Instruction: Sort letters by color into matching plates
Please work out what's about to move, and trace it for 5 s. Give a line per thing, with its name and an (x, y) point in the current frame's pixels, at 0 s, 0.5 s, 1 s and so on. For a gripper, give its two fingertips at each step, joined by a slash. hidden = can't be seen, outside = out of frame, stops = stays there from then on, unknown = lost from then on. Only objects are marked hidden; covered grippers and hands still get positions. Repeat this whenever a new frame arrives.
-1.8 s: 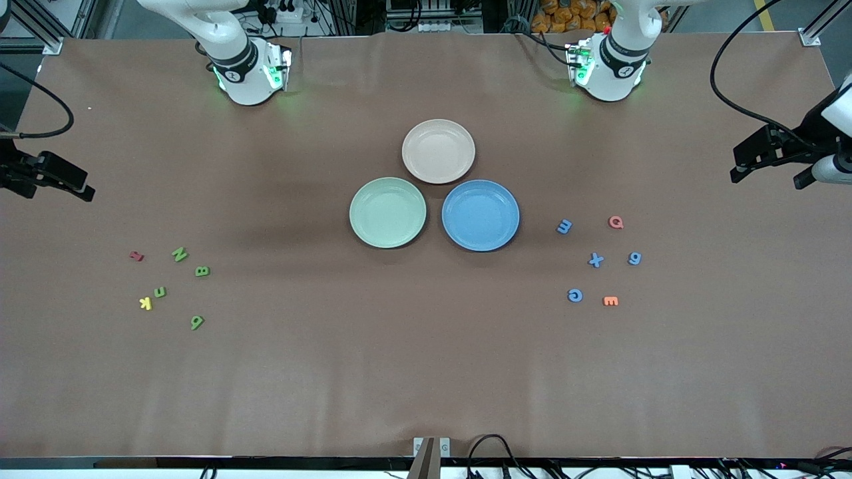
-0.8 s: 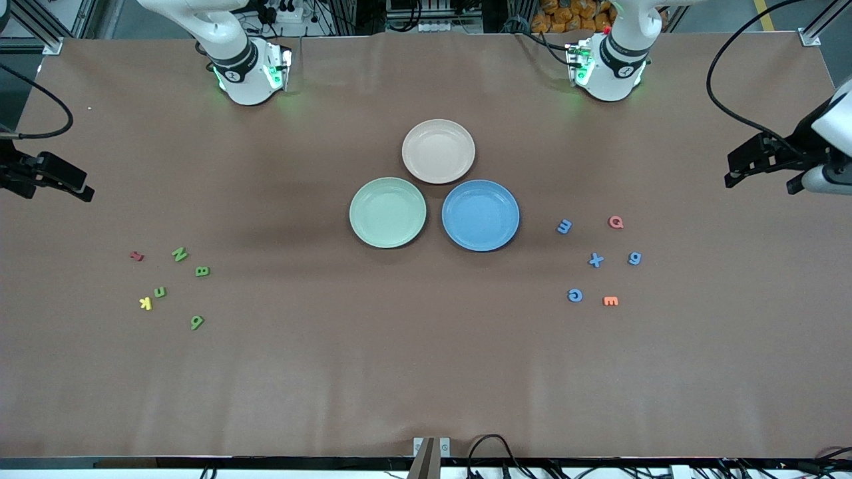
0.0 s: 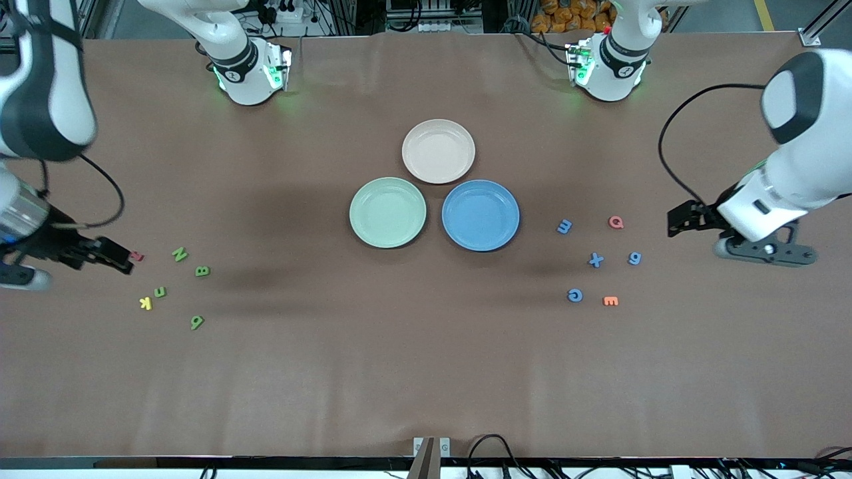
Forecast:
robot's left gripper: (672, 234)/(720, 240) (648, 247)/(692, 254) (642, 252)/(685, 259) (616, 244)/(654, 257) (592, 243)/(625, 260) (584, 243)/(614, 261) (586, 247)/(617, 265) (586, 251)/(615, 268) (596, 261)/(608, 267) (596, 263)/(607, 268) (586, 267)/(597, 272)
robot's right gripper: (83, 264)/(128, 269) (136, 284)/(173, 290) (170, 278)/(201, 286) (186, 272)/(217, 279) (192, 267)/(221, 275) (192, 266)/(221, 274) (189, 265)/(218, 273) (188, 265)/(217, 273) (192, 265)/(211, 271) stops

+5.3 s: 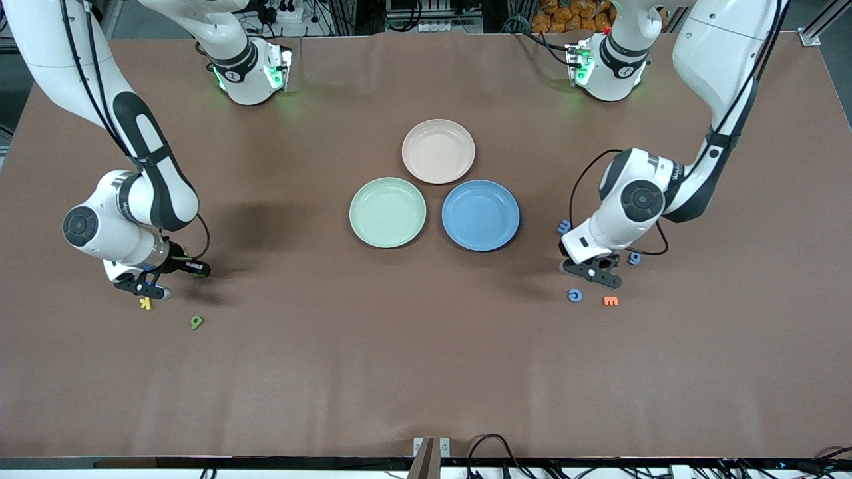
green letter B: (198, 271) (226, 271) (289, 249) (347, 224) (383, 203) stops
robot's left gripper: (570, 261)/(582, 265) (534, 242)/(546, 244) (499, 216)/(511, 219) (485, 210)/(500, 212) (484, 214)/(518, 218) (519, 234)/(555, 237) (577, 252)/(613, 257) (597, 252)/(634, 257) (621, 254)/(657, 262) (624, 249)/(658, 260) (620, 247)/(654, 259)
robot's right gripper: (196, 269)/(208, 272) (222, 269)/(235, 272) (285, 248)/(298, 251) (344, 219)/(357, 222) (374, 196)/(388, 199) (351, 205)/(382, 214) (286, 244)/(318, 253) (231, 267)/(261, 280) (184, 284)/(214, 296) (167, 303)/(198, 313) (173, 313)/(204, 322)

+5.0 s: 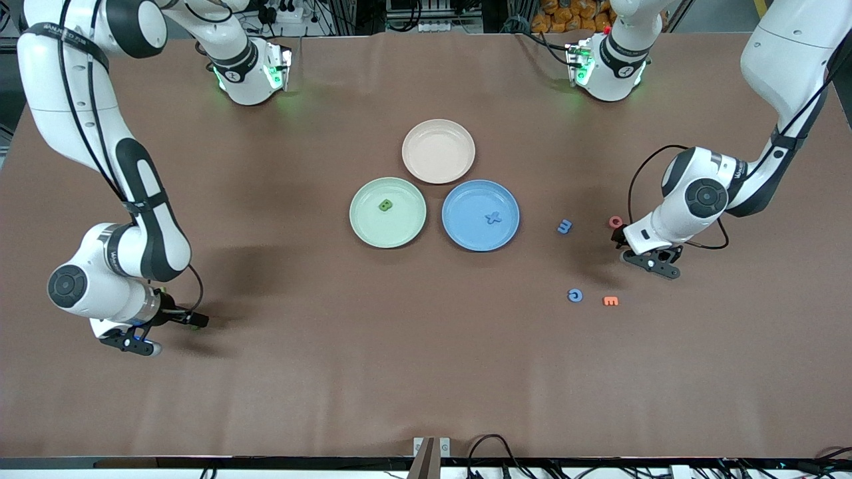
robot's left gripper: (620, 247)/(654, 259) (622, 252)/(651, 263) (635, 259)/(645, 263) (628, 261)/(638, 264) (601, 260)/(611, 262) (561, 247)/(571, 248) (521, 228)/(532, 229) (489, 208)/(499, 209) (472, 197)/(483, 197) (465, 205)/(498, 204) (493, 230)/(528, 227)
robot's right gripper: (173, 313)/(204, 322) (180, 317)/(212, 325) (182, 318)/(212, 326) (185, 320)/(206, 325) (188, 321)/(201, 324) (187, 319)/(198, 321) (187, 319)/(198, 322) (190, 321)/(201, 323) (208, 311)/(219, 312) (261, 290)/(272, 291) (336, 251)/(348, 252)

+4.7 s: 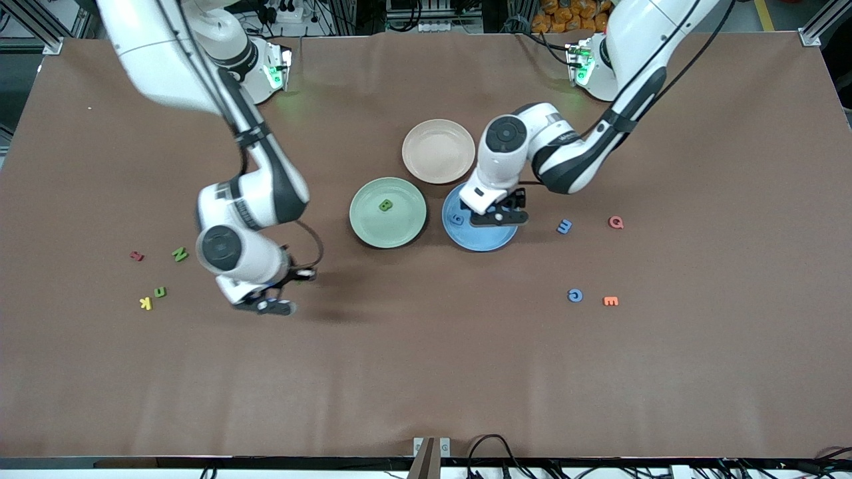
robot's left gripper: (474, 213)/(508, 211) (506, 241)/(541, 237) (547, 265)/(584, 262) (561, 282)/(597, 283) (560, 293)/(595, 294) (561, 293)/(596, 295) (559, 291)/(594, 293) (562, 293)/(597, 296) (568, 296)/(589, 298) (573, 297)/(587, 298) (558, 292)/(571, 292)
robot's right gripper: (295, 274)/(306, 275) (360, 235)/(372, 236) (385, 214)/(396, 215) (373, 215)/(403, 218) (324, 247)/(359, 253) (256, 281)/(289, 293) (186, 285)/(215, 302) (161, 263)/(189, 278) (156, 255)/(183, 271) (164, 250)/(190, 265) (167, 247)/(192, 261)

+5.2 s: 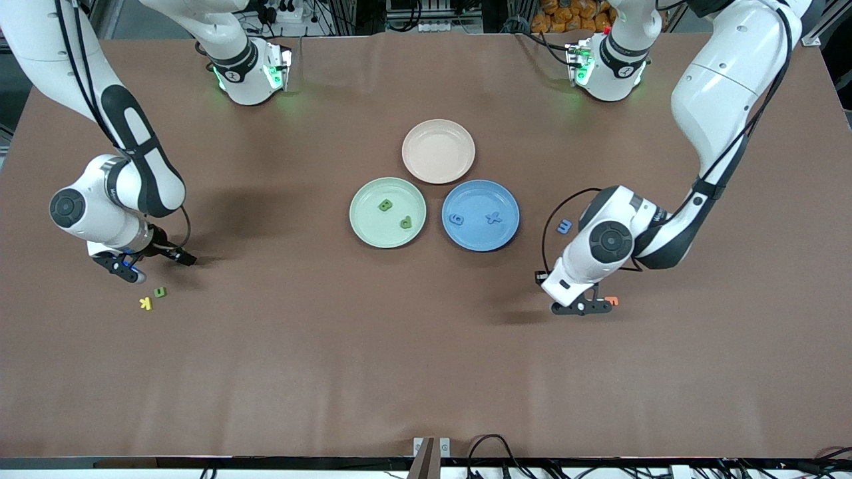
green letter N: (180, 254) (179, 255) (179, 258) (190, 263) (221, 264) (273, 255) (328, 235) (362, 219) (369, 217) (375, 215) (379, 214)
robot's left gripper: (548, 285)/(562, 285) (509, 255)/(523, 253) (476, 231)/(490, 229) (463, 213)/(476, 211) (458, 212)/(479, 209) (461, 217)/(495, 213) (495, 221)/(530, 222) (527, 213)/(561, 222) (553, 216)/(584, 232) stops
robot's right gripper: (170, 247)/(193, 260) (177, 250)/(189, 257) (178, 252)/(187, 257) (184, 258)/(194, 262) (215, 263)/(225, 266) (267, 253)/(279, 255) (323, 233)/(335, 235) (362, 208)/(374, 210) (372, 203)/(388, 205) (357, 209)/(391, 215) (301, 246)/(334, 253)

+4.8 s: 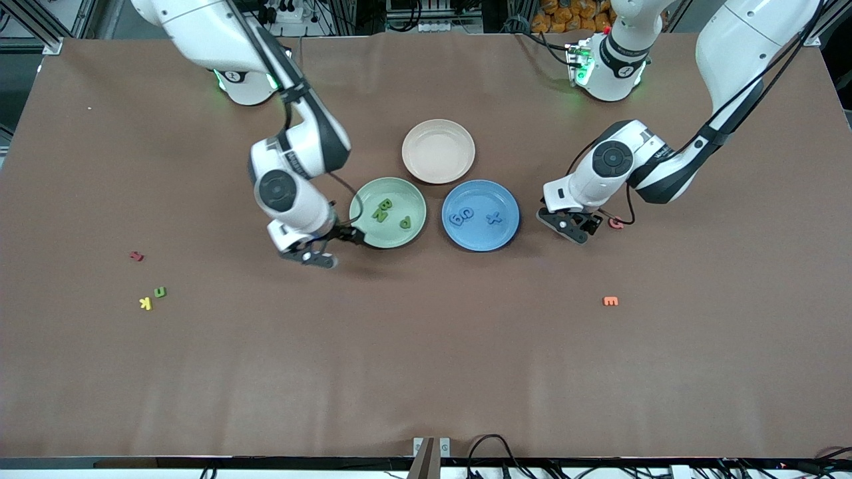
robot's left gripper: (550, 212)/(579, 230) (551, 215)/(580, 233) (551, 218)/(580, 236) (550, 221)/(578, 238) (555, 228)/(571, 235) (557, 230)/(567, 234) (553, 233)/(563, 237) (544, 233)/(554, 236) (511, 220)/(522, 221) (480, 203)/(490, 205) (475, 203)/(489, 205)
robot's right gripper: (323, 234)/(356, 240) (265, 259)/(298, 267) (194, 270)/(227, 277) (150, 277)/(183, 282) (146, 288)/(178, 294) (146, 290)/(177, 296) (142, 290)/(173, 295) stops

